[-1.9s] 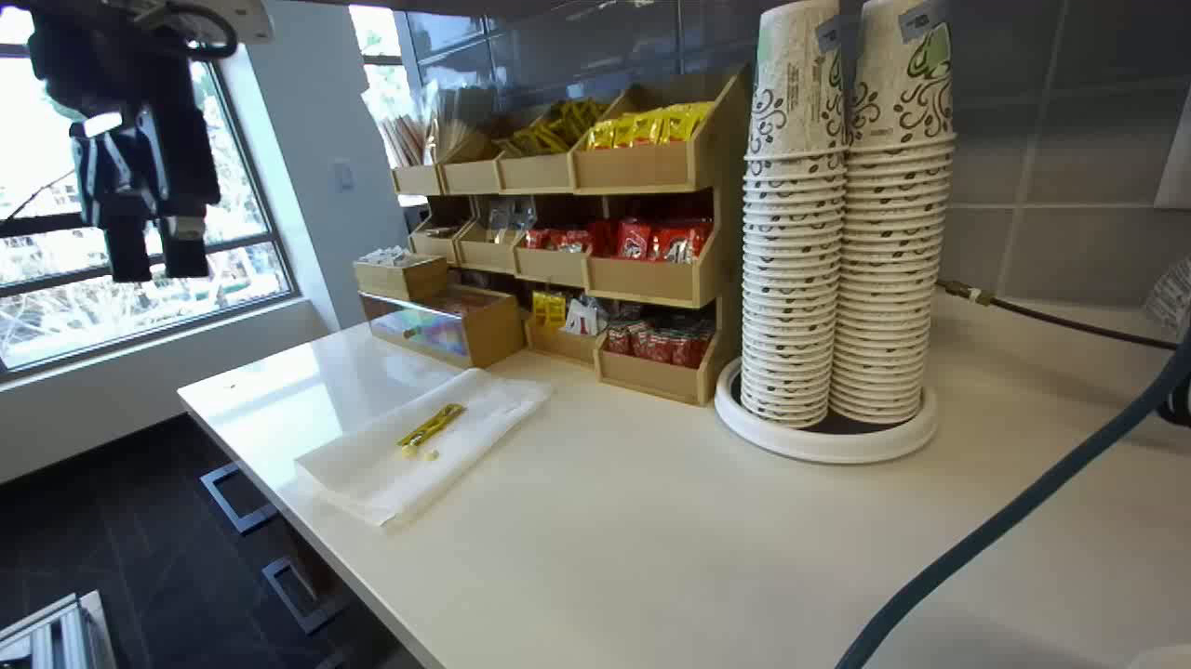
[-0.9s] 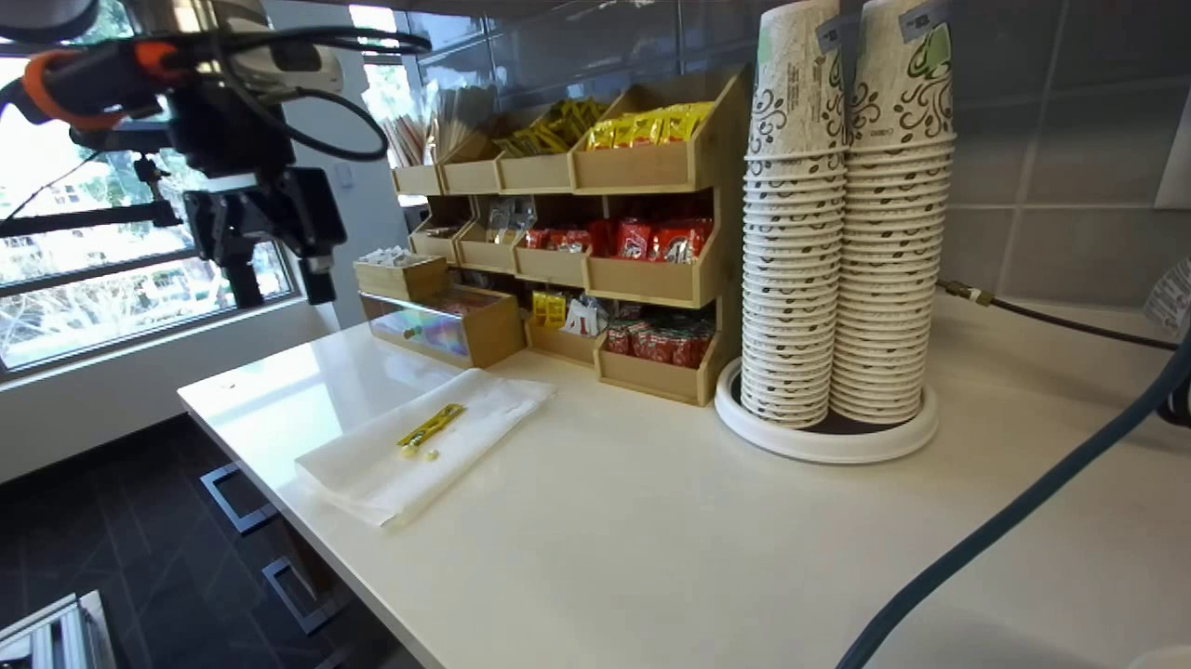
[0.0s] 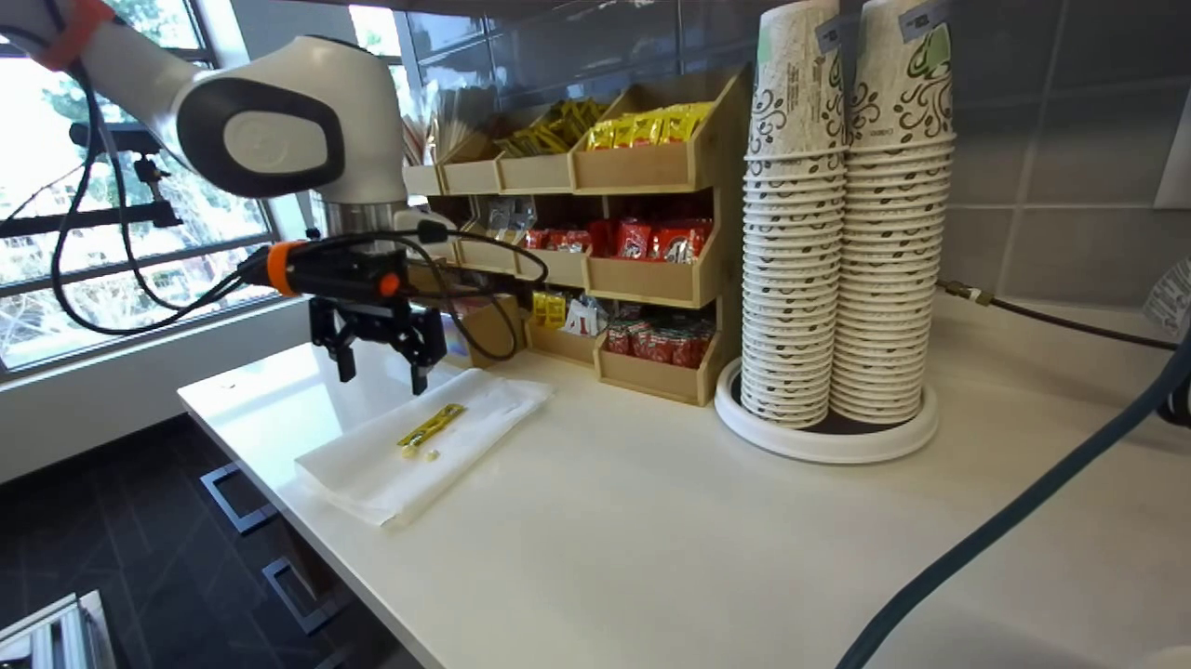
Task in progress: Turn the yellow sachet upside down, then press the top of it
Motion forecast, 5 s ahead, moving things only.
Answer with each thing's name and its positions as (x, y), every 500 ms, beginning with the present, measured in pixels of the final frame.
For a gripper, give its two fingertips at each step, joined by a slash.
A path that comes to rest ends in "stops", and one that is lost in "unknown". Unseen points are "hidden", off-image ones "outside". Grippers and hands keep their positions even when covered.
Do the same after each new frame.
gripper: (417, 391)/(352, 379) (420, 403)/(356, 388) (443, 406)/(383, 391) (441, 424)/(389, 409) (443, 431)/(392, 415) (441, 431)/(408, 421) stops

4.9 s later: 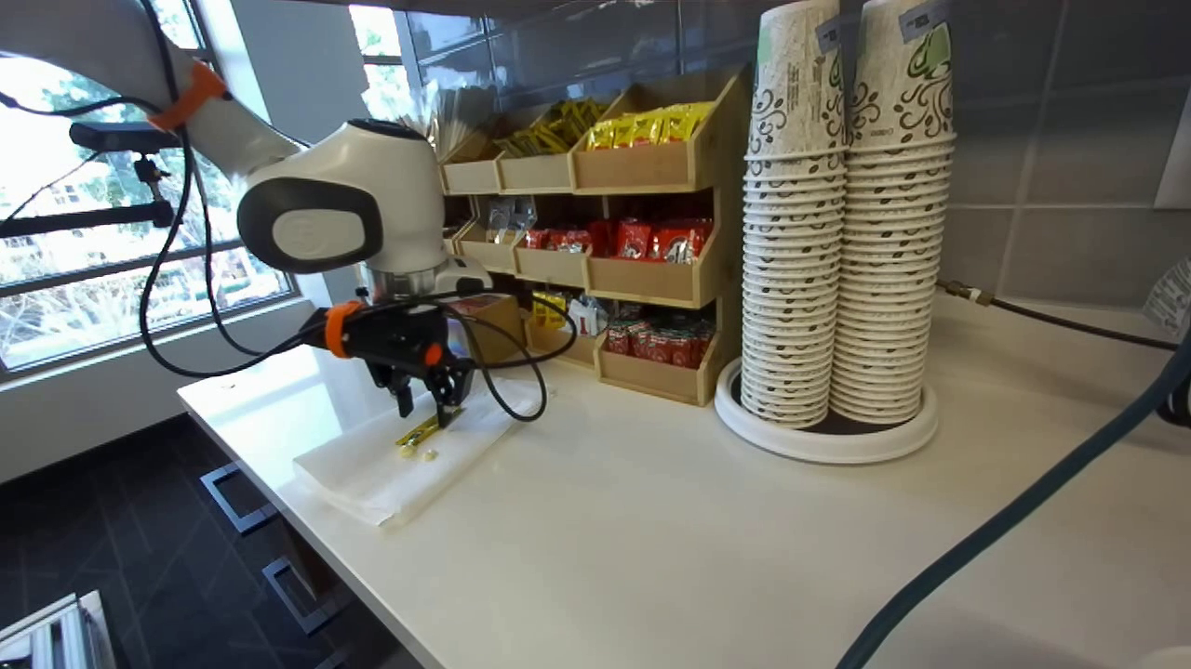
yellow sachet: (428, 426) (427, 427) (426, 428) (425, 429) (425, 429) (432, 425) (448, 411) (454, 406) (457, 408) (463, 407) (470, 406)
gripper: (444, 424)/(408, 414) (441, 427)/(415, 419) (442, 430)/(416, 423) (437, 431)/(424, 427) (432, 430)/(431, 430) (439, 426)/(439, 426) (456, 404)/(455, 404) (461, 399)/(460, 399) (461, 403)/(461, 403) (475, 408)/(474, 408) (474, 406)/(473, 406)

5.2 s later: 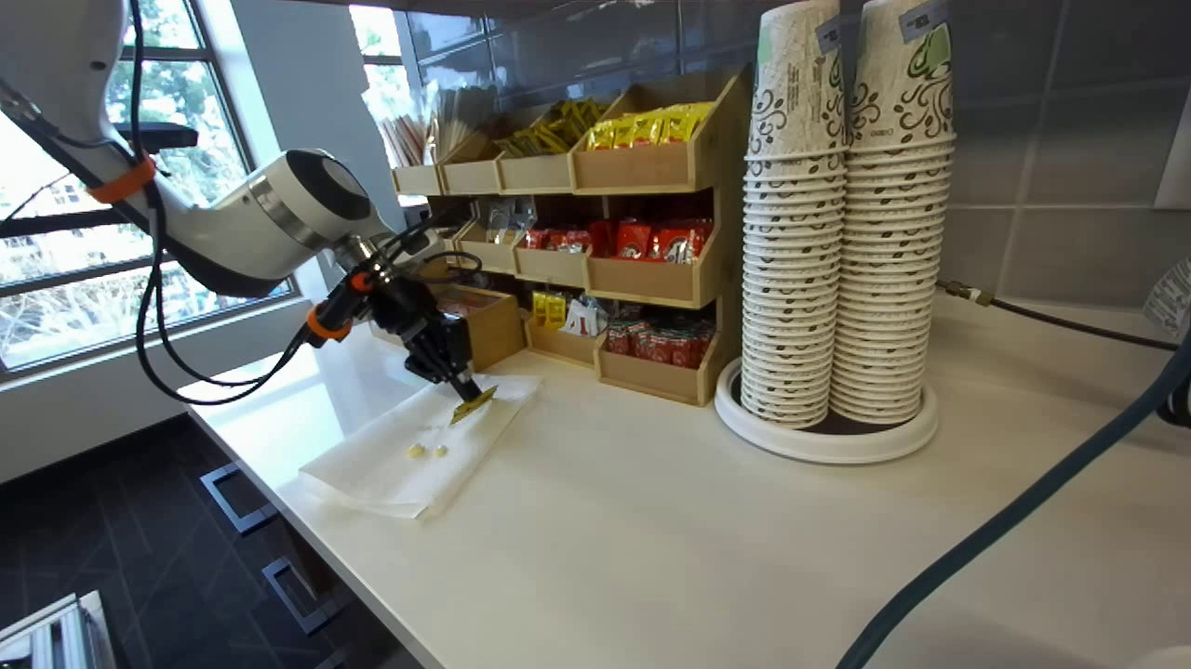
gripper: (474, 399)/(474, 399) (469, 387)/(469, 387) (454, 396)/(454, 396) (455, 396)/(455, 396) (468, 386)/(460, 399) (479, 365)/(461, 394) (495, 340)/(477, 367) (518, 310)/(495, 328) (496, 340)/(462, 336) (465, 364)/(445, 358) (447, 378)/(446, 378)

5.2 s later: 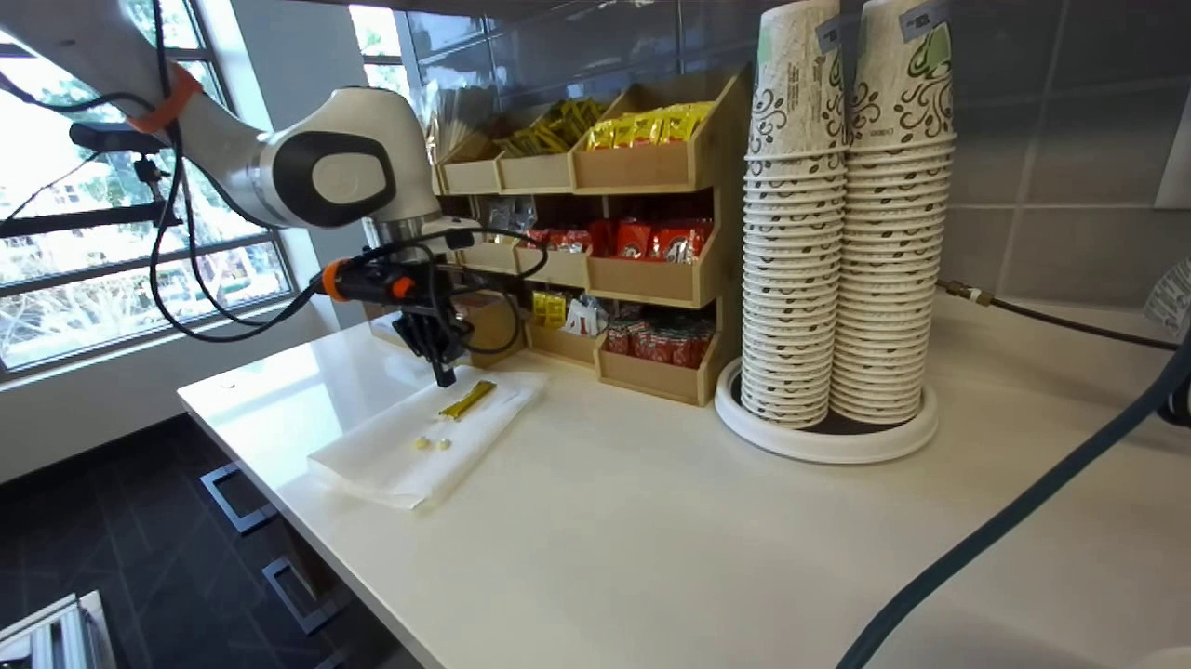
gripper: (448, 385)/(448, 385) (462, 390)/(462, 390) (469, 399)/(469, 399) (471, 400)/(471, 400) (474, 396)/(474, 396) (469, 391)/(469, 391) (466, 400)/(466, 400) (467, 406)/(466, 406) stops

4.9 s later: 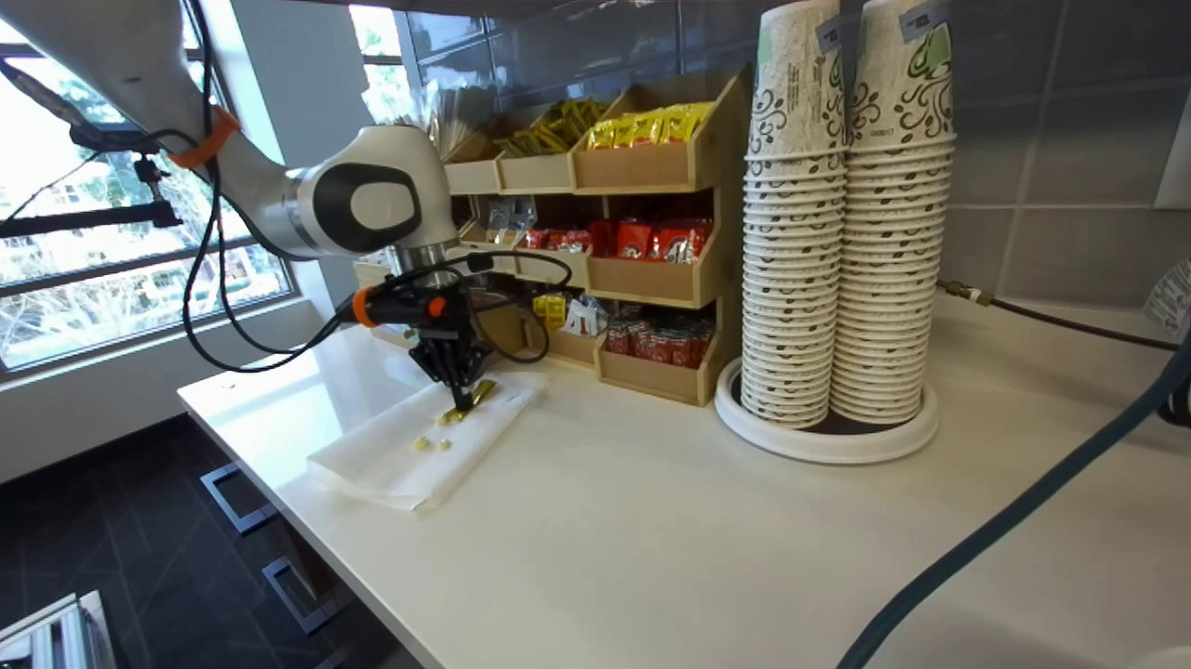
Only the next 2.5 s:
gripper: (466, 409)/(466, 409) (468, 406)/(468, 405) (475, 391)/(468, 391) (484, 366)/(451, 365) (468, 338)/(420, 335) (442, 326)/(394, 323)

